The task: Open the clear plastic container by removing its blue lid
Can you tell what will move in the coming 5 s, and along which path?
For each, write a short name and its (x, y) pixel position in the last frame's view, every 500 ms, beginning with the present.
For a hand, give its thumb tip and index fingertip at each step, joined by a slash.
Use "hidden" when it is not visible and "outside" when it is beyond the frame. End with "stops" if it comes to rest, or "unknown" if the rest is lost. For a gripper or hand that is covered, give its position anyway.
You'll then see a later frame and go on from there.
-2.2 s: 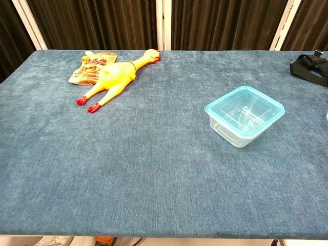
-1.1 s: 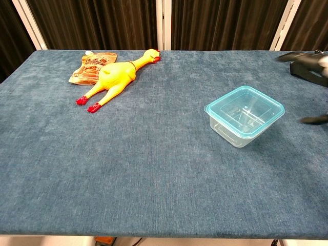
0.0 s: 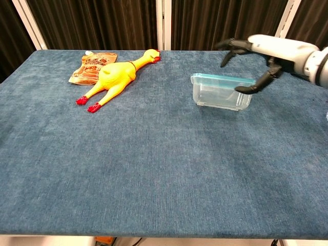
clear plastic container: (222, 93) (221, 108) (221, 108) (207, 122) (184, 148) (187, 155) (192, 155) (199, 154) (211, 155) (211, 155) (192, 137)
blue plastic lid: (223, 80) (222, 101) (222, 101) (208, 116) (183, 143) (187, 150) (193, 150) (200, 149) (213, 150) (213, 150) (193, 130)
right robot hand: (236, 89)/(222, 66) (258, 106)/(238, 84) (267, 82)/(245, 83) (259, 92)/(230, 100) (253, 130)/(218, 141) (260, 113)/(224, 137) (218, 109)/(191, 130) (184, 114)/(164, 119) (233, 134)/(193, 90) (256, 179)/(191, 116) (190, 161)/(141, 101)

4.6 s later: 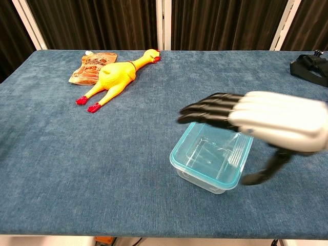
clear plastic container: (211, 155) (187, 132) (180, 126) (179, 126) (179, 126) (179, 126) (181, 125) (185, 123) stops
blue plastic lid: (213, 150) (188, 125) (181, 119) (180, 119) (180, 119) (180, 119) (181, 118) (185, 117) stops
left robot hand: outside outside outside (62, 121)/(106, 54) (130, 136)/(171, 80) (159, 142)/(191, 91) (169, 141)/(194, 95) (175, 141)/(196, 95) stops
right robot hand: (243, 181)/(179, 121) (176, 156)/(132, 96) (220, 117)/(190, 42) outside outside outside (311, 118)/(292, 36) (273, 136)/(252, 62) (235, 145)/(214, 76) (221, 142)/(201, 73) (218, 138)/(198, 69)

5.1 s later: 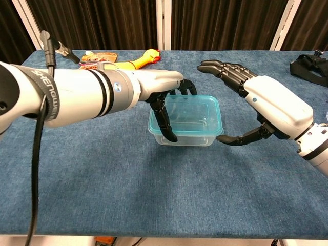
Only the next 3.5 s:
clear plastic container: (186, 122) (184, 121) (183, 121) (187, 124) (187, 124) (182, 119) (179, 118) (177, 118)
blue plastic lid: (186, 115) (184, 114) (184, 113) (188, 111) (187, 107) (193, 96) (215, 90) (255, 75)
left robot hand: (175, 140)/(195, 94) (174, 140)/(194, 93) (174, 139)/(194, 93) (177, 141)/(198, 94) (176, 142)/(199, 92) (168, 134)/(192, 82) (138, 117)/(161, 63) (101, 102)/(121, 46)
right robot hand: (217, 138)/(198, 68) (216, 133)/(198, 64) (214, 129)/(200, 92) (214, 124)/(213, 106) (215, 116)/(215, 109) (221, 112)/(221, 105) (247, 92)/(245, 84) (288, 71)/(284, 64)

